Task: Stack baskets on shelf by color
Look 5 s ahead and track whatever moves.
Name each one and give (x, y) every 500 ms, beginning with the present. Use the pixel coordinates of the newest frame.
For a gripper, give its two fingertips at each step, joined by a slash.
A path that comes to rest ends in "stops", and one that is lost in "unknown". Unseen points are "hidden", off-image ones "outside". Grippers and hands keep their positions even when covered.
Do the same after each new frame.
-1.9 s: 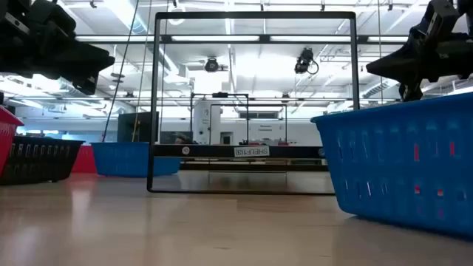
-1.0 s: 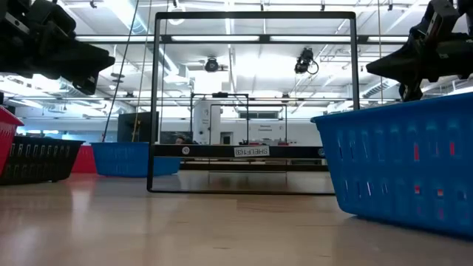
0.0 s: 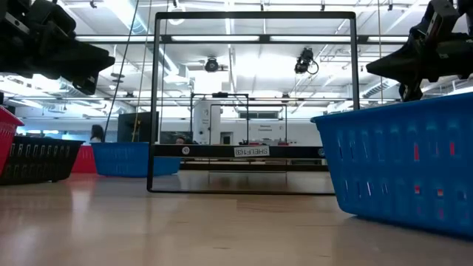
robot's left gripper: (114, 62)/(108, 57) (114, 63)/(107, 56) (120, 54)/(114, 54) outside outside outside outside outside outside outside outside
robot's right gripper: (365, 70)/(365, 71) (365, 70)/(365, 71) (365, 70)/(365, 71) (365, 70)/(365, 71) (369, 8)/(369, 9) (324, 6)/(324, 6) outside outside (251, 23)/(251, 24) (337, 78)/(343, 83) (391, 85)/(389, 93)

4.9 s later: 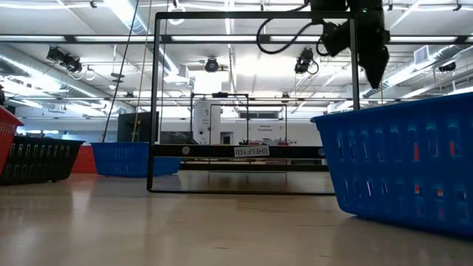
small red basket: (418, 163) (418, 163) (418, 163) (418, 163) (409, 146) (301, 98) (250, 120) (247, 130) (244, 137) stops
robot's left gripper: outside outside outside (179, 2)/outside (174, 3)/outside (175, 0)/outside outside outside outside (152, 30)/(158, 20) (147, 111)/(159, 106)
robot's right gripper: (374, 81)/(377, 89) (434, 107)/(427, 114) (400, 135)/(392, 140) (413, 164)/(407, 167) (410, 144)/(410, 145) (323, 105)/(324, 106) (273, 126)/(274, 127) (271, 126)/(273, 128) (269, 124)/(282, 131) (335, 108)/(346, 111) (350, 78)/(361, 82)

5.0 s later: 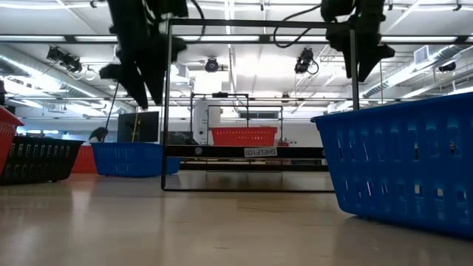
blue plastic basket: (136, 159) (139, 159) (142, 159) (148, 145) (178, 112) (227, 108) (242, 123) (248, 119) (245, 120) (246, 129) (246, 131)
robot's left gripper: (147, 111)/(159, 106) (151, 151)/(168, 152) (156, 151)/(172, 152) (158, 156)/(159, 156) (191, 82)/(191, 81) (235, 98)/(235, 98) (246, 125)/(246, 125) (265, 102)/(266, 101) (249, 113)/(249, 112) (250, 113)/(251, 111) (257, 69)/(259, 63)
robot's right gripper: (350, 78)/(361, 82) (363, 75)/(372, 79) (365, 76)/(375, 80) (365, 76)/(374, 80) (358, 76)/(367, 80) (361, 76)/(371, 80) (365, 74)/(375, 79) (363, 74)/(374, 78) (358, 74)/(369, 78) (357, 73)/(369, 78) (361, 78)/(375, 81)

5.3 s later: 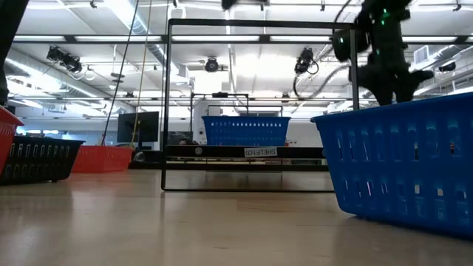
black plastic basket: hidden hidden hidden hidden (331, 67) (304, 41) (288, 55) (272, 70) (268, 84) (271, 121) (271, 121)
robot's left gripper: (268, 1)/outside outside outside outside outside outside outside stops
robot's right gripper: (388, 115)/(404, 115) (384, 152)/(403, 153) (405, 170)/(418, 171) (370, 143)/(371, 143) (324, 34)/(324, 34) (314, 22)/(314, 22) (291, 51)/(291, 51) (286, 68)/(286, 68) (286, 63)/(285, 67) (285, 56)/(282, 70) (320, 52)/(320, 63)

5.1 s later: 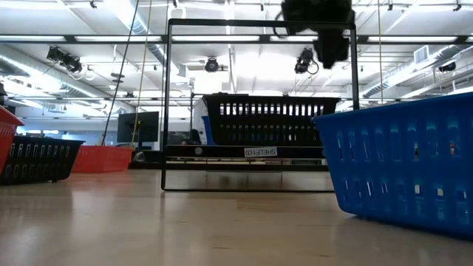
black plastic basket: (271, 121) (271, 121) (266, 121) (261, 120) (258, 120) stops
small red basket: (99, 159) (99, 159) (99, 159) (99, 159) (99, 159) (99, 159) (99, 159) (110, 144) (137, 109) (164, 73) (203, 57)
robot's left gripper: outside outside outside outside outside (122, 63)/(127, 61) (118, 117)/(135, 117) (113, 144)/(130, 148) (115, 158)/(118, 159) (137, 97)/(137, 97) (209, 35)/(209, 35)
robot's right gripper: (329, 60)/(330, 70) (350, 114)/(351, 121) (324, 117)/(328, 125) (315, 112)/(320, 121) (346, 79)/(349, 88) (356, 48)/(361, 57) (362, 39)/(365, 49) (359, 40)/(362, 49) (357, 43)/(361, 51) (356, 55)/(360, 62) (340, 53)/(345, 60)

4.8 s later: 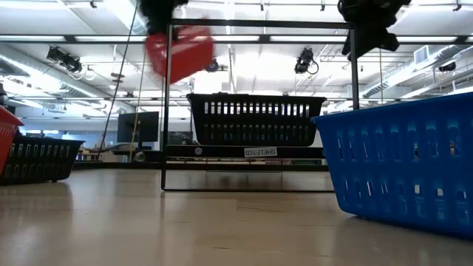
small red basket: (180, 51) (231, 68) (251, 93) (247, 103) (243, 106) hidden hidden hidden hidden hidden hidden
robot's left gripper: (180, 44)/(180, 43) (233, 73)/(233, 73) (247, 100)/(247, 100) (243, 109)/(243, 109) (238, 111)/(238, 111) (237, 111)/(237, 112) (198, 83)/(202, 81) (156, 79)/(172, 78) (119, 35)/(145, 30) (49, 93)/(84, 91) (48, 134)/(87, 132)
robot's right gripper: (344, 55)/(349, 61) (340, 51)/(345, 58) (342, 49)/(347, 57) (342, 48)/(347, 57) (342, 48)/(347, 57) (342, 48)/(347, 56) (343, 50)/(348, 58) (344, 54)/(348, 61) (358, 50)/(360, 58) (358, 46)/(360, 54) (357, 45)/(361, 53)

